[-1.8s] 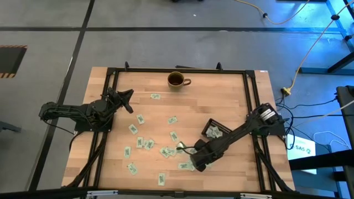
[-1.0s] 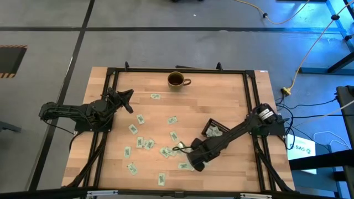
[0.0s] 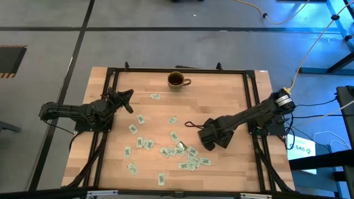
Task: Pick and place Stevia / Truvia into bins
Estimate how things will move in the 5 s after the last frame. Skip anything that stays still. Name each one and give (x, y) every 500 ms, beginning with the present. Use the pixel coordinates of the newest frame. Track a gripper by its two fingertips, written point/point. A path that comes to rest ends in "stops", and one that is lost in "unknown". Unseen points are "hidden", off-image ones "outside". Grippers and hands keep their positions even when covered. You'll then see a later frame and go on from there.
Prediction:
robot's right gripper: (217, 138)/(217, 137) (220, 137)/(220, 137) (217, 138)/(219, 136) (201, 154)/(202, 152) (207, 164)/(208, 164) (208, 164)/(210, 162) (207, 163)/(209, 161) (209, 164)/(209, 163) (206, 161)/(206, 161) (218, 138)/(218, 138) (217, 136)/(217, 136)

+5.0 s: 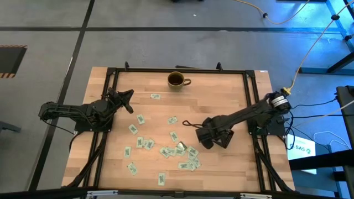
robot's right gripper: (217, 136)/(217, 136) (216, 136)/(217, 135) (206, 135)/(208, 133) (190, 145)/(190, 143) (193, 156)/(194, 154) (193, 156)/(195, 153) (194, 155)/(197, 152) (194, 156)/(197, 153) (196, 155)/(197, 154) (196, 154)/(196, 154) (204, 146)/(204, 146)

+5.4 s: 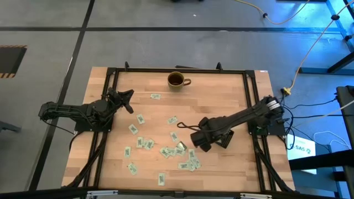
robot's right gripper: (216, 135)/(216, 135) (219, 136)/(219, 135) (217, 137)/(218, 136) (201, 144)/(202, 141) (196, 160)/(196, 158) (195, 164)/(195, 161) (193, 165)/(195, 161) (195, 164)/(196, 161) (200, 161)/(200, 160) (201, 160)/(201, 160) (204, 151)/(204, 151)

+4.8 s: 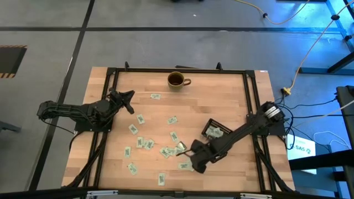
robot's right gripper: (201, 155)/(201, 155) (198, 156)/(199, 155) (201, 172)/(203, 168) (203, 167)/(205, 163) (202, 166)/(204, 162) (202, 166)/(203, 162) (204, 164)/(205, 160) (205, 162)/(206, 160) (202, 159)/(202, 158) (213, 140)/(213, 140) (222, 138)/(222, 138)

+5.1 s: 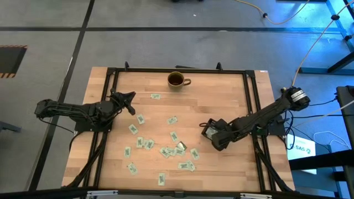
robot's right gripper: (223, 138)/(223, 138) (223, 138)/(223, 138) (219, 139)/(220, 138) (200, 143)/(200, 140) (195, 147)/(195, 145) (194, 151)/(193, 149) (195, 152)/(195, 150) (195, 151)/(195, 151) (211, 134)/(211, 134) (217, 132)/(217, 132) (218, 134)/(218, 132)

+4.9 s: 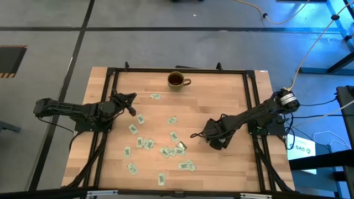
robot's right gripper: (218, 133)/(218, 133) (208, 137)/(209, 133) (198, 154)/(198, 151) (193, 167)/(193, 163) (196, 172)/(195, 169) (195, 169)/(194, 166) (194, 168)/(194, 165) (195, 168)/(195, 167) (198, 163)/(198, 163) (214, 142)/(214, 142) (218, 137)/(218, 137)

